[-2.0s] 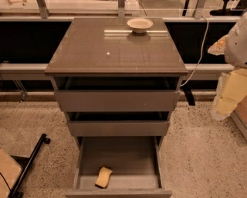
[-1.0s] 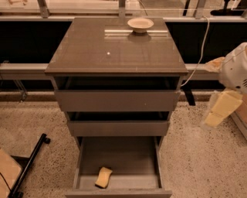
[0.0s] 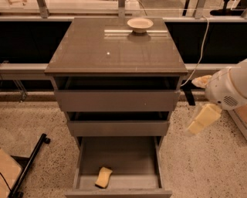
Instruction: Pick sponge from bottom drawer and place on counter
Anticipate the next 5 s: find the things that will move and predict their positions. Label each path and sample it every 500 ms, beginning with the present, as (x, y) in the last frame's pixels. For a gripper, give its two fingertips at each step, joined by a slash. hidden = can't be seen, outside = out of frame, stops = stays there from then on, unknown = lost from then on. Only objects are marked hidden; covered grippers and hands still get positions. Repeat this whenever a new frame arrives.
robot gripper: (188, 134)/(192, 82) (179, 142)/(184, 93) (170, 151)/(177, 105) (161, 160)/(169, 117) (150, 168)/(159, 128) (141, 172)/(150, 135) (138, 172)/(146, 135) (132, 170)/(139, 136) (129, 171)/(134, 140) (126, 171)/(131, 140) (118, 172)/(123, 144)

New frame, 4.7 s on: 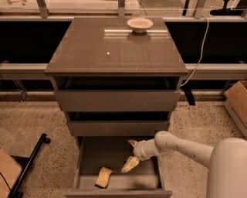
yellow sponge: (103, 178) (103, 178) (103, 178) (103, 178) (103, 178) (104, 176) (105, 174) stops
robot gripper: (123, 171)/(129, 141) (116, 173)/(121, 145) (110, 177)/(116, 150) (104, 181)/(112, 154) (98, 185)/(108, 159) (97, 181)/(108, 159) (97, 178)/(107, 161) stops

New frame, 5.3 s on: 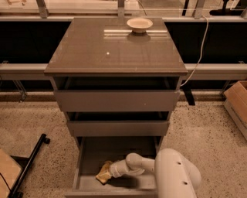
yellow sponge: (105, 172) (105, 172) (103, 177) (101, 181) stops
robot gripper: (98, 176)/(106, 162) (98, 176)/(106, 162) (96, 182)/(104, 162) (95, 189)/(103, 162) (95, 189)/(103, 160) (95, 189)/(103, 159) (95, 189)/(103, 157) (99, 184)/(106, 156) (102, 182)/(110, 156) (100, 183)/(110, 159) (98, 182)/(106, 164)

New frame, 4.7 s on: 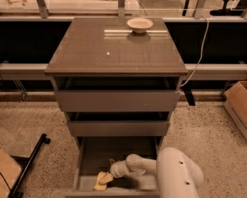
yellow sponge: (101, 181) (101, 181) (100, 181) (98, 179) (97, 182) (96, 182) (98, 174) (99, 166) (98, 165) (96, 158) (91, 143)
robot gripper: (99, 183)/(110, 159) (97, 181)/(104, 167) (96, 181)/(101, 171) (98, 177)/(99, 167) (96, 179)/(97, 167) (96, 179)/(96, 166) (97, 170)/(98, 157) (99, 160)/(100, 148) (97, 159)/(98, 147) (95, 153)/(96, 141) (93, 137)/(95, 126)

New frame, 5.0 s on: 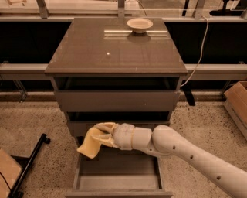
yellow sponge: (91, 143) (94, 123) (96, 104) (94, 81) (93, 77) (102, 69) (115, 59) (126, 51) (130, 49) (131, 48) (132, 46)
robot gripper: (93, 137)/(95, 126) (94, 116)/(96, 106) (95, 96)/(97, 86) (90, 72)/(93, 61) (89, 69)/(92, 58) (99, 61)/(102, 50) (111, 51)/(114, 41) (123, 43)/(127, 32) (126, 43)/(131, 29) (127, 44)/(132, 27) (128, 46)/(134, 25)

